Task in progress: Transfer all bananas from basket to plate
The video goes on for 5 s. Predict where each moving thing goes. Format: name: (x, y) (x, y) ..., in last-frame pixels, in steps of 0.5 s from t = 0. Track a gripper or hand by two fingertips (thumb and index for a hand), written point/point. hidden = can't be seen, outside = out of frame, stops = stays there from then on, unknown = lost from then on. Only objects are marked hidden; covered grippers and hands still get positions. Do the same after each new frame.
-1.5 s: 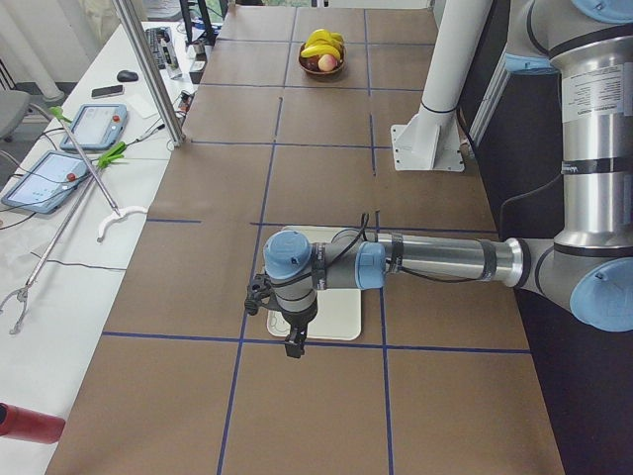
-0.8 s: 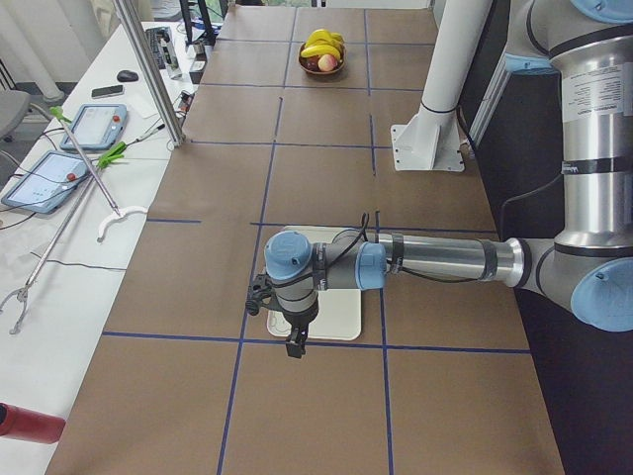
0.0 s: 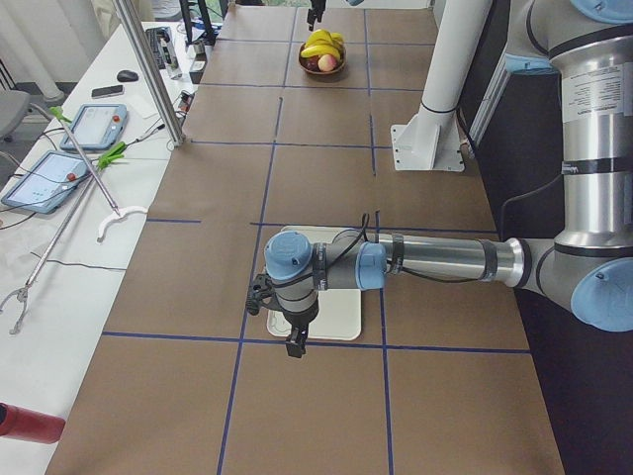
yellow banana: (318, 38) (318, 38) (318, 38) (318, 38) (318, 37) (313, 34) (307, 31) (304, 38) (300, 46) (299, 55) (299, 65)
robot's left gripper: (301, 350)/(311, 316) (301, 350)/(311, 316) (301, 350)/(311, 316) (302, 350)/(312, 316) (302, 351)/(312, 316) (300, 349)/(310, 314) (274, 326)/(289, 294) (249, 286)/(264, 256) (259, 247)/(266, 217) (272, 202)/(268, 173) (293, 147)/(280, 125)
robot's right gripper: (311, 30)/(318, 22) (317, 34)/(324, 26) (318, 37)/(325, 30) (320, 38)/(326, 32) (320, 36)/(324, 33) (318, 30)/(320, 27) (314, 29)/(314, 26) (310, 35)/(309, 33) (309, 42)/(307, 41) (307, 50)/(306, 50) (306, 61)/(305, 61)

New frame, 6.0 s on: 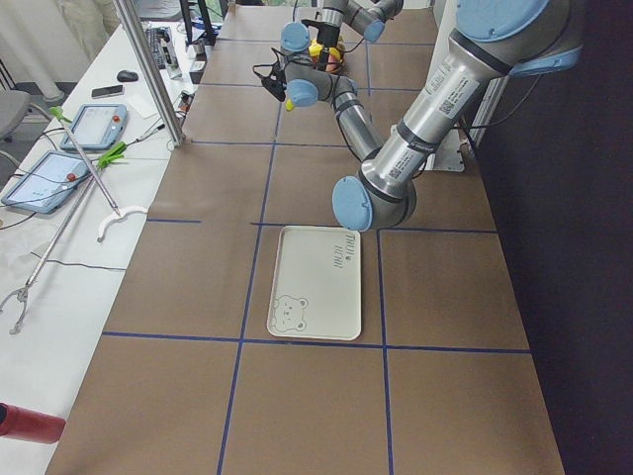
yellow banana: (302, 87) (303, 88) (305, 88) (305, 89) (305, 90) (302, 107) (299, 152) (299, 214) (305, 282) (305, 301) (305, 316)
robot's left gripper: (301, 101)/(282, 85) (309, 103)/(291, 87) (312, 104)/(295, 88) (308, 101)/(295, 90) (304, 100)/(297, 94) (301, 112)/(294, 106) (290, 172)/(284, 166) (291, 223)/(287, 215) (295, 291)/(291, 282) (295, 327)/(290, 316) (294, 321)/(284, 292)
robot's right gripper: (319, 83)/(318, 83) (321, 83)/(319, 84) (321, 83)/(320, 84) (322, 83)/(321, 84) (322, 83)/(321, 83) (318, 71)/(317, 72) (311, 62)/(311, 56) (312, 54)/(309, 45) (312, 41)/(307, 31) stops

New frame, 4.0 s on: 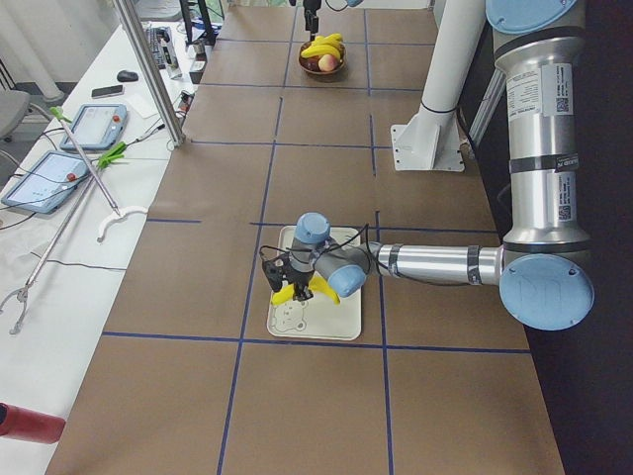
yellow banana: (306, 288) (305, 303) (305, 317) (305, 325) stops
yellow banana: (328, 40) (328, 40) (328, 40) (328, 40) (328, 40) (328, 40) (328, 39) (327, 39) (320, 36) (308, 29) (295, 23)
robot's left gripper: (295, 295)/(291, 286) (295, 329)/(290, 316) (293, 319)/(283, 289) (285, 299)/(276, 269) (284, 296)/(276, 266) (285, 297)/(277, 266) (286, 297)/(277, 267) (286, 297)/(277, 267) (285, 297)/(277, 267) (285, 296)/(276, 265) (276, 268)/(271, 237)
robot's right gripper: (312, 41)/(307, 31) (312, 40)/(307, 30) (316, 39)/(312, 29) (327, 37)/(322, 27) (338, 36)/(332, 26) (341, 36)/(333, 27) (340, 42)/(332, 34) (339, 42)/(333, 37) (334, 35)/(329, 31) (323, 22)/(319, 17) (312, 25)/(309, 22)

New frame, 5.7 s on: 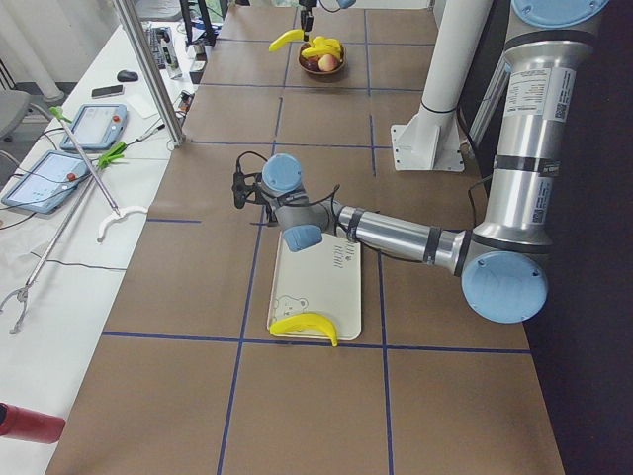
yellow banana: (288, 38) (301, 73) (312, 90) (317, 94) (321, 95) (316, 104) (309, 114) (298, 138) (287, 190) (297, 249) (300, 276)
robot's left gripper: (272, 186)/(267, 157) (284, 139)/(275, 113) (301, 115)/(291, 91) (312, 111)/(302, 88) (315, 107)/(308, 92) (313, 104)/(309, 96) (306, 114)/(302, 106) (289, 145)/(284, 137) (286, 202)/(281, 194) (299, 266)/(295, 257) (298, 301)/(294, 292)
robot's right gripper: (304, 52)/(303, 51) (311, 76)/(310, 76) (325, 96)/(324, 97) (332, 101)/(331, 102) (334, 101)/(332, 102) (334, 101)/(332, 102) (335, 95)/(331, 97) (320, 88)/(319, 86) (312, 77)/(309, 68) (313, 70)/(308, 60) (313, 70)/(308, 60)

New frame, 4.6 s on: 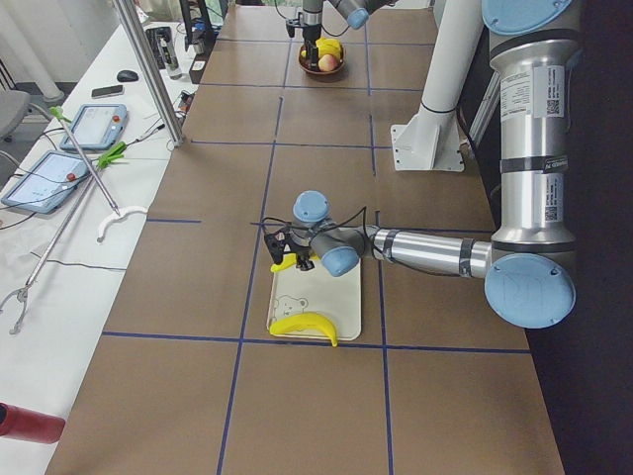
yellow banana: (299, 260) (300, 279) (302, 298) (303, 308) stops
yellow banana: (329, 46) (329, 46) (329, 46) (329, 46) (329, 46) (329, 46) (329, 46) (329, 46) (329, 44) (322, 36) (308, 26)
person's hand: outside outside outside (87, 26)/(83, 31) outside outside outside outside outside outside (103, 26)/(100, 32)
robot's left gripper: (300, 275)/(295, 266) (296, 305)/(292, 295) (288, 306)/(281, 279) (278, 272)/(274, 243) (277, 262)/(273, 233) (277, 261)/(273, 232) (277, 261)/(273, 232) (277, 261)/(273, 232) (277, 262)/(273, 233) (278, 261)/(274, 232) (279, 257)/(276, 228)
robot's right gripper: (313, 70)/(308, 59) (313, 70)/(308, 60) (312, 65)/(307, 54) (321, 44)/(315, 33) (328, 37)/(328, 28) (327, 40)/(331, 33) (330, 44)/(334, 37) (332, 48)/(335, 42) (334, 48)/(335, 43) (327, 34)/(328, 30) (315, 23)/(314, 19)

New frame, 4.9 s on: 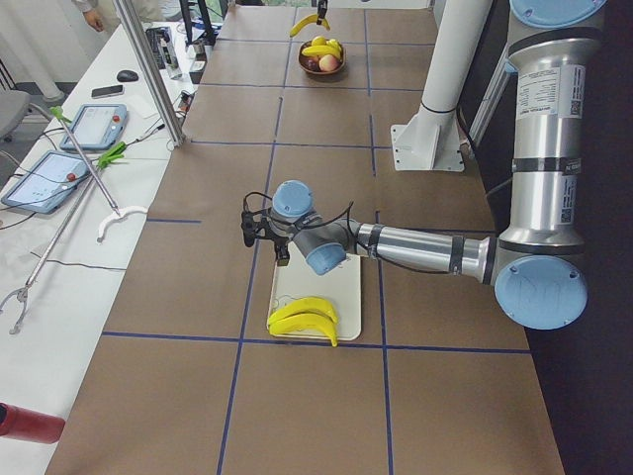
yellow banana: (310, 22) (304, 38) (298, 55) (294, 71) (298, 84) (301, 95) (301, 98) (301, 100) (301, 100) (298, 109) (294, 122)
robot's left gripper: (279, 259)/(275, 230) (276, 240)/(276, 212) (272, 206)/(270, 178) (280, 166)/(273, 140) (286, 133)/(273, 110) (295, 117)/(280, 97) (303, 113)/(288, 94) (303, 112)/(289, 94) (297, 108)/(292, 101) (294, 117)/(288, 110) (288, 140)/(282, 133)
robot's right gripper: (319, 24)/(319, 20) (306, 30)/(305, 26) (303, 53)/(301, 50) (302, 73)/(301, 69) (308, 90)/(306, 86) (314, 100)/(312, 96) (316, 104)/(314, 99) (317, 104)/(316, 99) (318, 105)/(317, 99) (319, 98)/(317, 89) (312, 85)/(312, 76)

